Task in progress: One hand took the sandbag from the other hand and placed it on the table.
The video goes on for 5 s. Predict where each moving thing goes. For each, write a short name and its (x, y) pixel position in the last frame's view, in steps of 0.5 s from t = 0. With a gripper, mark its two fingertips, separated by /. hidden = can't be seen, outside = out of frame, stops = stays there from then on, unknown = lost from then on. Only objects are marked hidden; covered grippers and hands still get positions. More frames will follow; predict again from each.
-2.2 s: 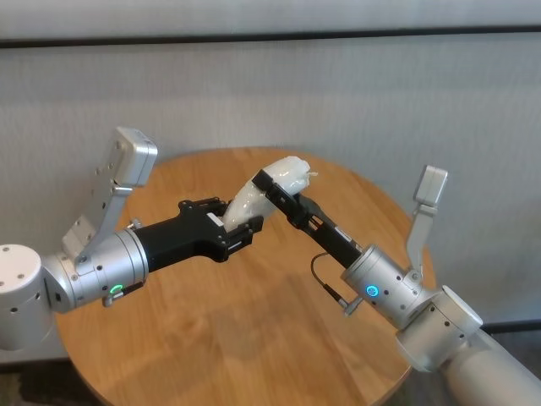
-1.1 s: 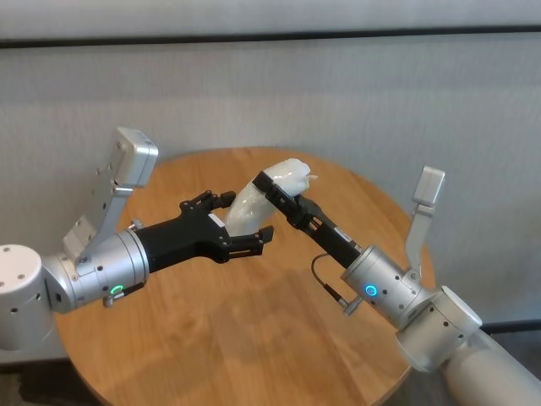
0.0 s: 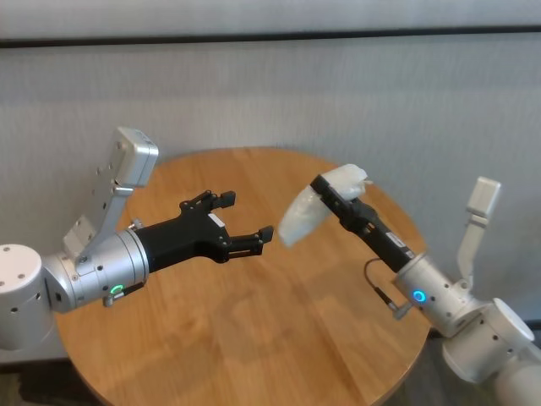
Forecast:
white plastic sandbag: (320, 201) (346, 209) (368, 216) (390, 232) (403, 239) (408, 243) (403, 247) (387, 254) stops
robot's right gripper: (320, 174)/(330, 175) (348, 180)/(358, 181) (369, 189)/(381, 190) (387, 204)/(399, 203) (399, 212)/(412, 210) (398, 217)/(412, 215) (388, 221)/(404, 219) (375, 228)/(392, 225) (371, 230)/(389, 226) (368, 230)/(393, 225) (367, 230)/(397, 223)

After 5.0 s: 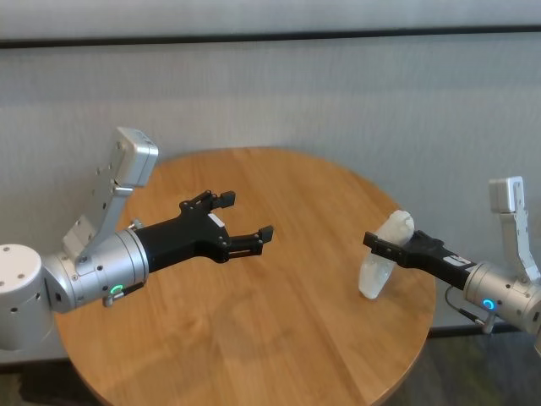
white plastic sandbag: (385, 253) (363, 244) (347, 239) (342, 239) stops
robot's left gripper: (238, 182)/(274, 216) (238, 182)/(274, 216) (238, 182)/(274, 216) (238, 182)/(274, 216) (232, 180)/(270, 212) (218, 177)/(259, 205) (205, 171)/(248, 198) (187, 162)/(232, 188) (171, 156)/(217, 180) (172, 154)/(218, 177) (181, 150)/(226, 173)
robot's right gripper: (367, 230)/(397, 223) (365, 214)/(397, 201) (356, 201)/(388, 183) (353, 200)/(385, 182) (336, 194)/(369, 173) (304, 185)/(340, 162) (276, 177)/(314, 154) (246, 178)/(285, 153) (236, 175)/(276, 150) (243, 166)/(285, 144) (249, 162)/(292, 142)

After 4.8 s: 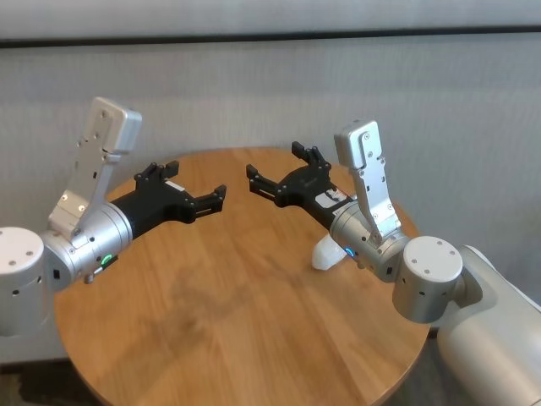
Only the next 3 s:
robot's left gripper: (177, 151)/(222, 175) (187, 148)/(232, 171) (195, 146)/(239, 169) stops
robot's right gripper: (247, 163)/(289, 142) (254, 162)/(297, 142) (260, 163)/(303, 143) stops

